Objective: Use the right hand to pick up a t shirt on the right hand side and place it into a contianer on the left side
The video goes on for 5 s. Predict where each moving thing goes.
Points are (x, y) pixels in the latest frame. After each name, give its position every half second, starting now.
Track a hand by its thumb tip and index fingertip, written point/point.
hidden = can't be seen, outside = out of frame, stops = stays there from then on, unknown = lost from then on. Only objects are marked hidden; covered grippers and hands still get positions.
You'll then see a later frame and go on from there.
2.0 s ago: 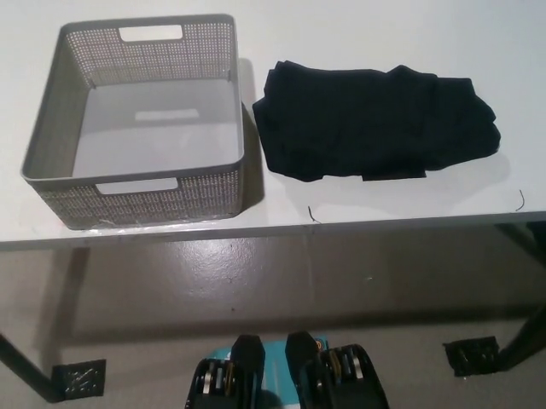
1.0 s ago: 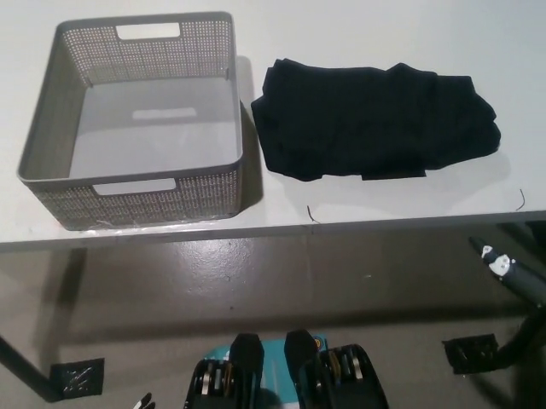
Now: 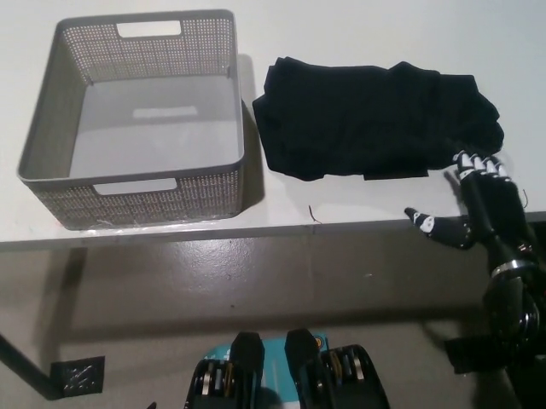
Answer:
black t-shirt: (375, 119) (375, 119) (375, 119) (375, 119) (375, 119) (375, 119) (372, 119) (367, 120) (364, 125) (366, 135) (395, 139)
right hand: (406, 210)/(450, 141) (397, 239)/(438, 169) (396, 232)/(431, 161) (391, 207)/(424, 135) (374, 185)/(406, 115) (369, 186)/(402, 116) (365, 190)/(402, 119) (358, 185)/(394, 124) (371, 170)/(389, 143) (379, 166)/(386, 157) (425, 130)/(436, 119)
left hand: (181, 407)/(154, 403) (184, 407)/(160, 403) (183, 407)/(158, 406) (185, 407)/(159, 406) (190, 407)/(165, 403) (200, 407)/(180, 399) (204, 407)/(186, 398) outside outside outside outside

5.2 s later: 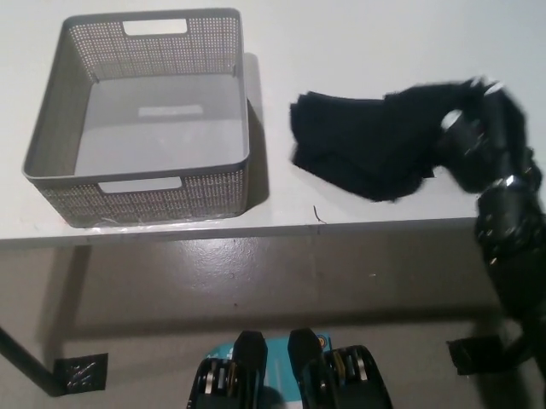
black t-shirt: (408, 140) (470, 119) (477, 78) (425, 44) (316, 44) (216, 63) (171, 111) (162, 126) (160, 126) (155, 127) (148, 130)
right hand: (447, 112)/(459, 101) (521, 63)/(533, 53) (505, 14)/(518, 11) (443, 0)/(458, 0) (329, 0)/(344, 0) (206, 0)/(223, 0) (145, 0)/(180, 0) (191, 0)/(231, 0) (268, 0)/(306, 0) (359, 257)/(396, 152) outside

